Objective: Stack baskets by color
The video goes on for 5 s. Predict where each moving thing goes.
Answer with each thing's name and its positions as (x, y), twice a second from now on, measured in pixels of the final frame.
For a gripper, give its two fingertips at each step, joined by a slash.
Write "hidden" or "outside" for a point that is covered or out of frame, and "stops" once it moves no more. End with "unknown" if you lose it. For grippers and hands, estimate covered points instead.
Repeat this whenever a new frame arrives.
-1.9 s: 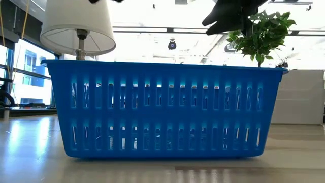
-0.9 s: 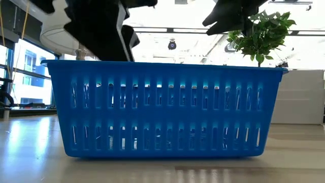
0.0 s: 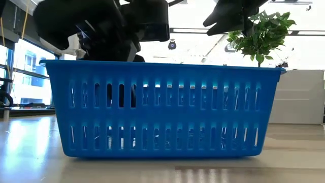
blue slotted plastic basket: (162, 108) (159, 107) (171, 37) (176, 42) (177, 41) (180, 68) (181, 89) (180, 100) (180, 105) stops
robot's left gripper: (142, 113)/(138, 112) (151, 94)/(151, 94) (161, 46)/(161, 46) (165, 44)/(165, 44) (169, 47)/(169, 47) (173, 69)/(173, 69) (172, 83)/(172, 83) (171, 88)/(171, 88) (171, 73)/(170, 73) (151, 33)/(148, 29) (120, 34)/(115, 28)
robot's right gripper: (203, 26)/(206, 33) (203, 27)/(207, 34) (209, 9)/(212, 16) (214, 4)/(217, 10) (215, 5)/(218, 12) (215, 6)/(218, 13) (216, 6)/(218, 13) (216, 7)/(219, 14) (221, 20)/(224, 25) (222, 33)/(224, 36) (221, 43)/(219, 49)

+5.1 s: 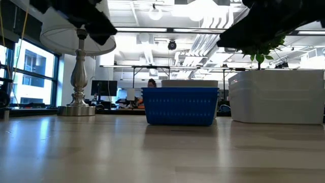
robot's left gripper: (116, 32)/(110, 25) (90, 42)/(83, 35) (72, 35)/(62, 28) (70, 36)/(59, 30) stops
robot's right gripper: (219, 39)/(217, 45) (222, 28)/(220, 33) (234, 27)/(231, 33) (248, 42)/(244, 47) (254, 45)/(251, 50) stops

